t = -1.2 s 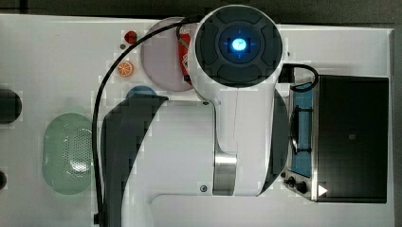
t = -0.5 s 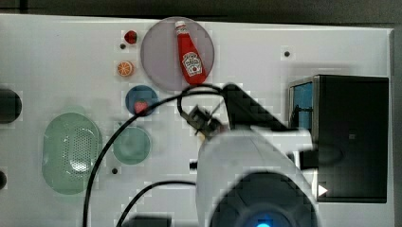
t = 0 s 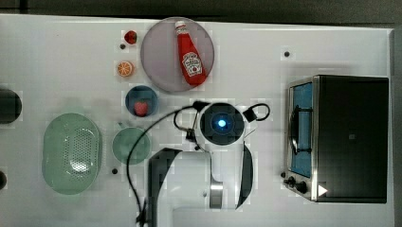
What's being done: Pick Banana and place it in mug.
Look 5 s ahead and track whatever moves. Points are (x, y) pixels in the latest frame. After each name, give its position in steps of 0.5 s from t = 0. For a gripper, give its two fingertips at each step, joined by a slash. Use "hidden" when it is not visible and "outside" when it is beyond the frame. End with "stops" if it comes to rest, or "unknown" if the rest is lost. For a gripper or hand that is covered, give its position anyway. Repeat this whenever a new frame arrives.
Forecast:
yellow peeled toy banana: hidden hidden hidden hidden (212, 138) hidden hidden (144, 156) (134, 148) (138, 144) hidden
gripper: (228, 148)/(199, 141) (224, 140)/(199, 147) (222, 129)/(201, 137) (214, 131)/(203, 135) (223, 142)/(211, 146) (227, 134)/(211, 140) (177, 139)/(161, 143) (133, 152)/(118, 154) (130, 139)/(116, 139) (146, 141)/(120, 141) (148, 128)/(117, 128)

